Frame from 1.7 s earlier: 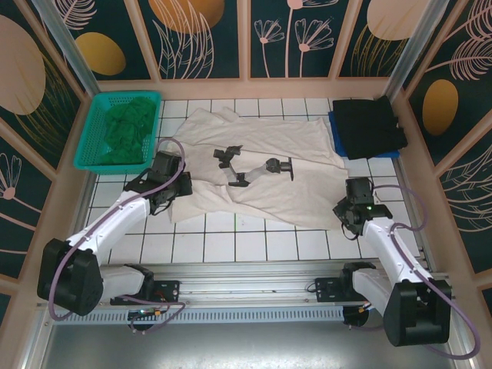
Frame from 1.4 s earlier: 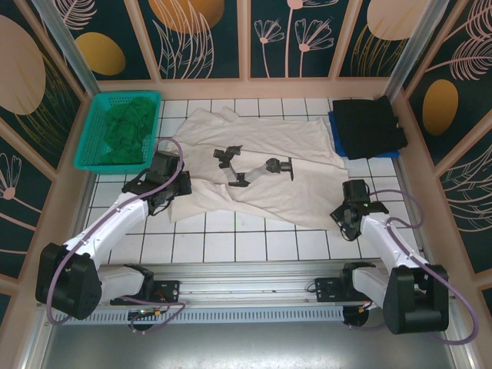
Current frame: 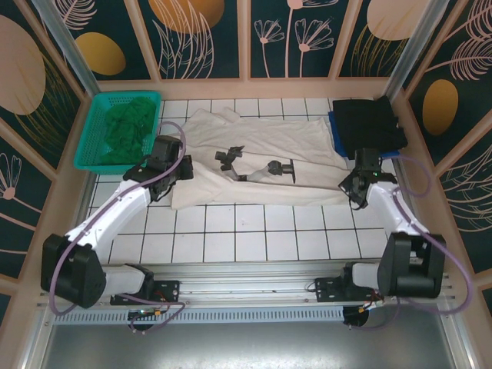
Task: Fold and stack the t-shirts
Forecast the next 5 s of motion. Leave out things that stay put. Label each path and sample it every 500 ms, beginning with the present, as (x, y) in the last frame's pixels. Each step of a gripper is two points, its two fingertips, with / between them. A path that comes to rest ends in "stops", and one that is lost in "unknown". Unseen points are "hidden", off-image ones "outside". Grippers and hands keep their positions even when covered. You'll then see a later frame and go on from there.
robot's left gripper: (185, 158)/(185, 158) (190, 147)/(190, 147) (187, 138)/(187, 138) (184, 143)/(184, 143) (170, 172)/(170, 172) (186, 158)/(186, 158) (187, 146)/(188, 146) (166, 165)/(189, 162) (174, 196)/(187, 192) (174, 185)/(174, 185) (163, 187)/(170, 184)
robot's right gripper: (353, 185)/(353, 185) (347, 163)/(347, 163) (343, 155)/(343, 155) (341, 160)/(341, 160) (348, 175)/(348, 175) (339, 163)/(339, 163) (340, 162)/(340, 162) (340, 160)/(348, 165) (318, 185)/(327, 190) (324, 182)/(332, 187) (327, 186)/(336, 191)

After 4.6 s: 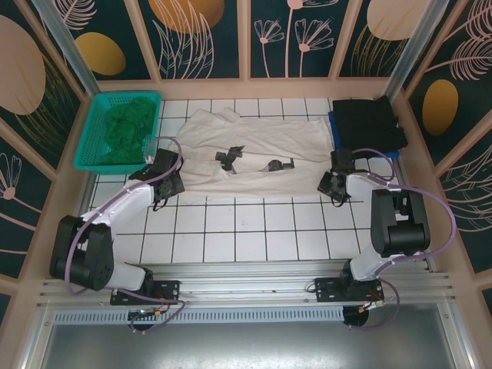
white printed t-shirt: (254, 158) (254, 160) (254, 161) (254, 161) (254, 161) (254, 161) (255, 163) (257, 166) (257, 169) stops
robot's left gripper: (170, 182)/(171, 181) (159, 189)/(170, 185) (190, 163)/(203, 160) (220, 160)/(221, 160) (218, 148)/(219, 148) (188, 168)/(212, 166) (161, 196)/(186, 188) (160, 187)/(180, 179) (173, 200)/(173, 200) (159, 190)/(169, 184) (224, 171)/(233, 171)
robot's right gripper: (324, 182)/(332, 187) (329, 182)/(337, 188) (324, 179)/(332, 183) (324, 176)/(332, 180) (324, 180)/(331, 185) (326, 179)/(333, 184) (331, 184)/(338, 190) (333, 182)/(340, 188) (330, 187)/(337, 193) (333, 191)/(340, 196) (333, 190)/(340, 196)

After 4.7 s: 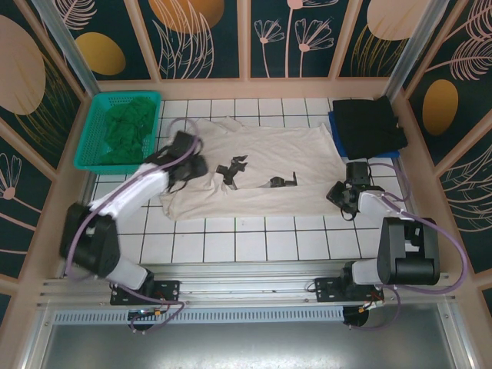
robot's left gripper: (190, 165)/(202, 161) (225, 174)/(227, 174) (218, 161)/(218, 161) (213, 168)/(226, 168) (196, 163)/(206, 161) (202, 162)/(203, 162) (190, 150)/(190, 150) (179, 154)/(188, 153) (226, 167)/(232, 169) (226, 175)/(228, 175) (232, 167)/(233, 167)

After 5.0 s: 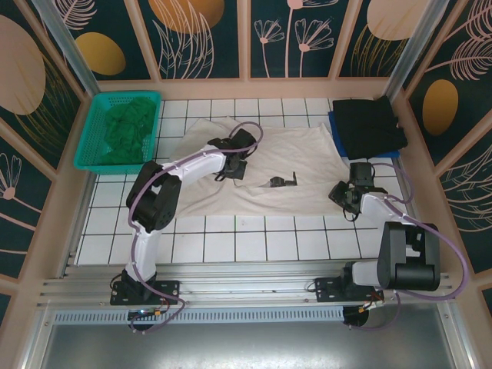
white printed t-shirt: (257, 171) (257, 171) (257, 172) (257, 172) (257, 172) (257, 172) (253, 181) (242, 191) stops
robot's left gripper: (233, 167)/(233, 167) (225, 159)/(242, 163) (171, 192)/(188, 188) (171, 201)/(174, 200) (158, 199)/(169, 194) (198, 184)/(208, 181) (184, 206)/(195, 200) (173, 195)/(191, 186) (193, 116)/(209, 111) (192, 128)/(205, 126) (202, 124)/(202, 124)
robot's right gripper: (336, 189)/(343, 195) (336, 189)/(343, 195) (334, 188)/(341, 194) (338, 192)/(344, 197) (336, 185)/(342, 190) (326, 184)/(331, 188) (325, 193)/(331, 199) (330, 161)/(337, 167) (324, 142)/(332, 146) (324, 137)/(331, 140) (324, 137)/(324, 137)

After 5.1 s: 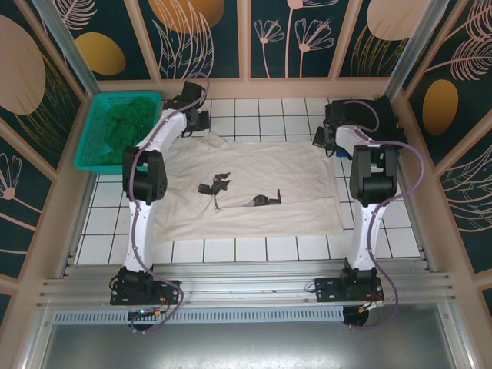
white printed t-shirt: (242, 191) (242, 190) (242, 191) (241, 193) (241, 198) (241, 203) stops
robot's left gripper: (201, 120)/(201, 120) (192, 118)/(197, 118) (196, 129)/(210, 128) (210, 129)/(219, 128) (210, 126)/(210, 126) (199, 166)/(199, 166) (195, 179)/(195, 179) (195, 188)/(196, 188) (192, 198)/(196, 197) (188, 190)/(202, 186) (193, 175)/(203, 173)
robot's right gripper: (324, 137)/(324, 137) (326, 141)/(326, 141) (324, 147)/(325, 147) (324, 151)/(324, 151) (331, 148)/(331, 148) (330, 165)/(330, 165) (331, 171)/(331, 171) (332, 181)/(332, 181) (337, 182)/(339, 184) (329, 177)/(333, 181) (330, 173)/(331, 173)

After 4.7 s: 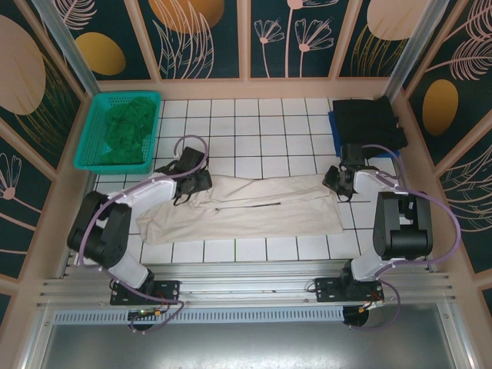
white printed t-shirt: (239, 206) (239, 205) (238, 203) (237, 201) (237, 197) (238, 194) (239, 197) (240, 197) (240, 198) (241, 200) (241, 203)
robot's left gripper: (191, 179)/(206, 175) (195, 169)/(198, 168) (196, 121)/(196, 121) (193, 142)/(194, 142) (195, 114)/(195, 114) (194, 122)/(194, 122) (194, 116)/(194, 116) (171, 139)/(171, 139) (182, 104)/(183, 104) (163, 157)/(163, 157) (175, 148)/(175, 148)
robot's right gripper: (328, 176)/(333, 179) (331, 173)/(331, 173) (332, 154)/(332, 154) (327, 178)/(333, 182) (332, 169)/(332, 169) (332, 149)/(333, 150) (331, 149)/(331, 149) (338, 154)/(338, 154) (338, 133)/(338, 134) (336, 162)/(336, 162) (338, 144)/(339, 144)

